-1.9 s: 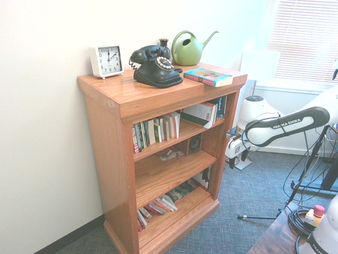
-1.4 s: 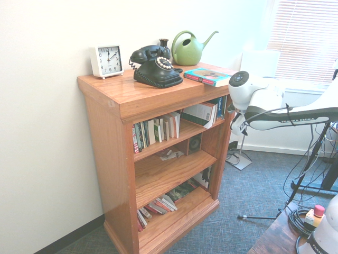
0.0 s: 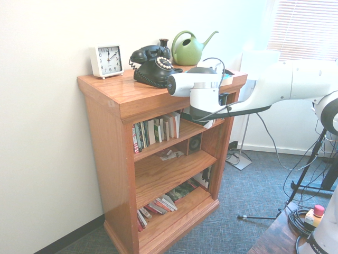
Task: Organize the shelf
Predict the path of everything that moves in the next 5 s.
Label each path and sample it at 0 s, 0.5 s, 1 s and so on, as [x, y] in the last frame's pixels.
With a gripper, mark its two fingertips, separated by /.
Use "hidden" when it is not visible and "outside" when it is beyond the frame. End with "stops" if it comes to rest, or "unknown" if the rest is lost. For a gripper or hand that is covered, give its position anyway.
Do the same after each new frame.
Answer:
teal and red paperback book: [208, 77] [208, 77] [208, 77] [208, 77] [208, 77] [208, 77] [209, 77] [213, 76] [225, 83] [230, 92] [226, 104]
robot gripper: [228, 94]/[234, 74] [227, 93]/[233, 73] [226, 91]/[231, 71] [225, 88]/[231, 68] [226, 85]/[232, 69] [227, 83]/[231, 73] [228, 83]/[230, 76] [229, 85]/[232, 79] [234, 93]/[238, 89] [235, 103]/[240, 99] [231, 114]/[236, 111]

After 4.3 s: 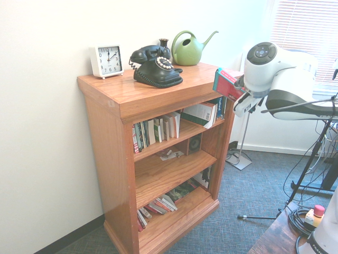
teal and red paperback book: [232, 87] [228, 99] [223, 112] [218, 122] [208, 125] [197, 128] [190, 129] [187, 126] [184, 124] [182, 122] [180, 122]
robot gripper: [237, 98]/[241, 95] [233, 110]/[237, 106] [229, 121]/[233, 117] [223, 130]/[228, 127] [213, 132]/[218, 129] [202, 133]/[206, 130] [194, 135]/[199, 131] [191, 133]/[195, 130] [187, 130]/[192, 127] [185, 129]/[189, 126] [182, 128]/[187, 125]

